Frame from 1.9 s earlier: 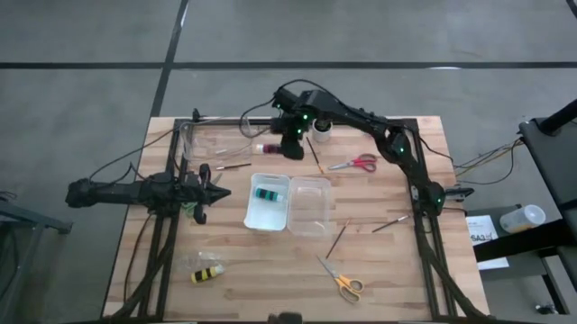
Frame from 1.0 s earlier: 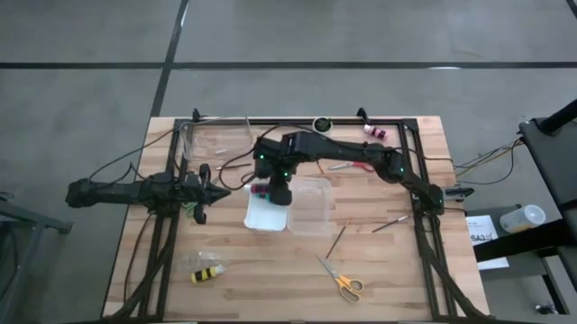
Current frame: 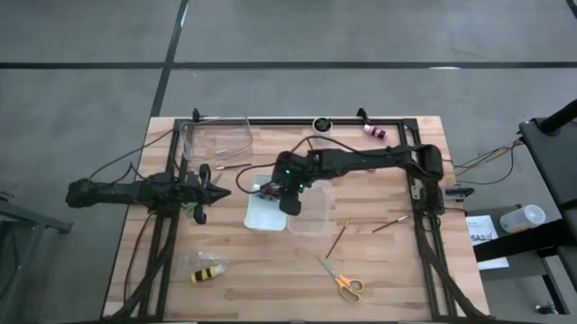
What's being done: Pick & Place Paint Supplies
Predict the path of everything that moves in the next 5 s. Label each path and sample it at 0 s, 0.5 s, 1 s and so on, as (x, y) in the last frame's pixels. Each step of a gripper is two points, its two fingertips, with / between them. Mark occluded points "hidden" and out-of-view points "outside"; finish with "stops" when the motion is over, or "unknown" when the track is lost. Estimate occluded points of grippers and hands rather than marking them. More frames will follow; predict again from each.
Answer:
dark red paint bottle: (268, 189) (270, 194) (265, 202) (265, 207) (266, 208) stops
robot's right gripper: (278, 198)/(279, 192) (281, 203)/(282, 197) (276, 209)/(276, 203) (275, 213)/(276, 206) (276, 214)/(277, 207) (275, 217)/(276, 204) (268, 211)/(267, 196) (298, 194)/(300, 179) (334, 182)/(337, 167) (352, 153)/(362, 142) (362, 127)/(373, 117)

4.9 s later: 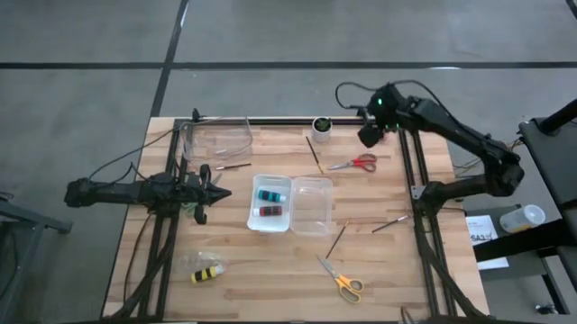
pink paint bottle: (375, 132) (375, 132) (375, 132) (375, 132) (375, 133) (374, 134) (373, 127) (372, 116) (359, 119) (329, 150) (302, 180)
robot's right gripper: (366, 129)/(377, 119) (363, 124)/(372, 114) (373, 128)/(381, 118) (371, 135)/(379, 125) (371, 140)/(379, 131) (372, 138)/(377, 132) (373, 137)/(377, 133) (375, 124)/(379, 120) (354, 122)/(357, 117) (325, 164)/(325, 157) (296, 188)/(296, 181)

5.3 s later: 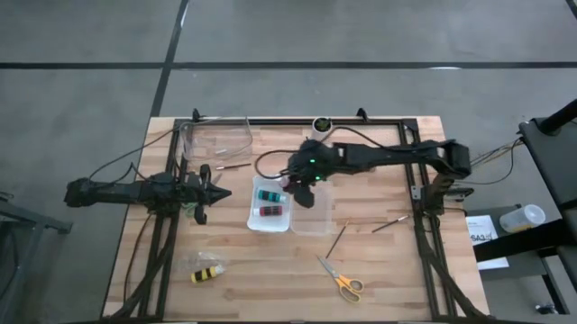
pink paint bottle: (289, 185) (282, 193) (275, 201) (269, 208) stops
robot's right gripper: (284, 191)/(285, 184) (274, 201)/(275, 195) (273, 208)/(274, 200) (273, 210)/(274, 197) (278, 203)/(278, 189) (319, 187)/(320, 173) (337, 182)/(339, 168) (349, 181)/(351, 166) stops

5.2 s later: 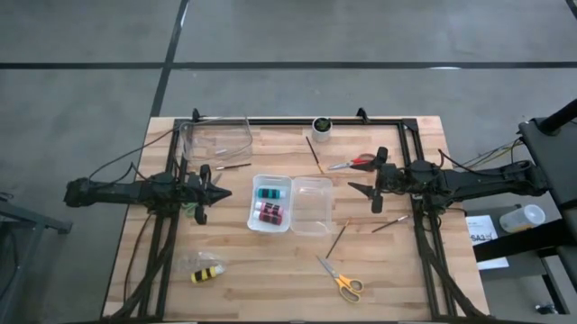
robot's left gripper: (232, 194)/(232, 194) (232, 199)/(232, 199) (231, 196)/(231, 196) (232, 193)/(232, 193) (237, 202)/(237, 202) (236, 218)/(236, 218) (232, 234)/(232, 234) (228, 256)/(231, 261) (212, 272)/(220, 283) (207, 278)/(215, 288) (205, 271)/(213, 280)

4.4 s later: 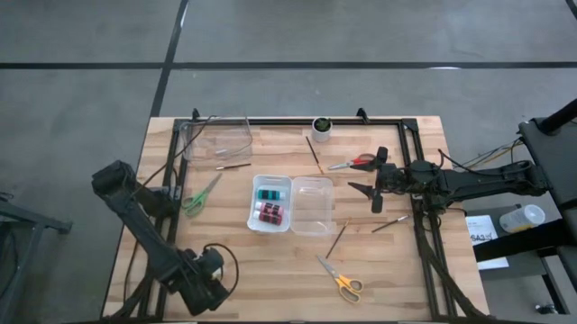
yellow paint bottle: (207, 274) (207, 274) (207, 274) (207, 273) (206, 273) (204, 268) (221, 238) (247, 214) (264, 206) (271, 203) (278, 201)
robot's left gripper: (209, 278)/(217, 288) (205, 272)/(213, 282) (204, 269)/(212, 278) (206, 271)/(214, 280) (208, 274)/(213, 279) (210, 274)/(215, 280) (228, 234)/(233, 239) (258, 203)/(263, 208) (271, 197)/(276, 201) (272, 199)/(279, 203) (270, 198)/(282, 206)

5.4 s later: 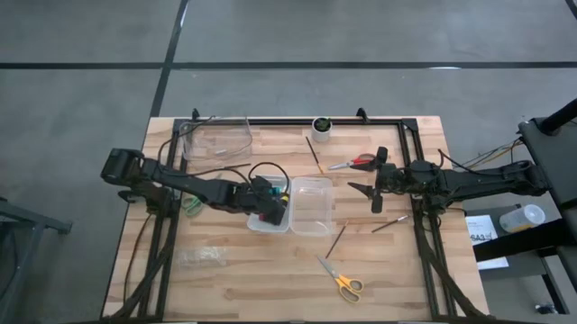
robot's left gripper: (270, 199)/(282, 206) (270, 205)/(280, 215) (269, 205)/(278, 218) (267, 187)/(277, 201) (272, 177)/(281, 191) (263, 168)/(272, 181) (254, 155)/(263, 167) (240, 153)/(248, 164) (235, 151)/(248, 155) (235, 165)/(247, 166) (234, 173)/(244, 173)

